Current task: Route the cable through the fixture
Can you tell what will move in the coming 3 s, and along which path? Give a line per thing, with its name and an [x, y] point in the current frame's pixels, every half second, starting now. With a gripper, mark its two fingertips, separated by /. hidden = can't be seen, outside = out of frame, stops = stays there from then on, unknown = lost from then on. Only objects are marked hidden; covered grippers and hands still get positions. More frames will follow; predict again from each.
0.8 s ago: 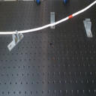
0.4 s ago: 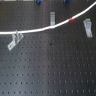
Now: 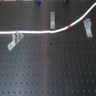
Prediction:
white cable with red band: [53, 32] [51, 31] [50, 29] [50, 29] stops
robot gripper: outside [94, 17]/[94, 15] [92, 19]/[91, 17] [87, 21]/[87, 19] [79, 23]/[78, 20] [78, 24]/[77, 21] [79, 23]/[78, 20]

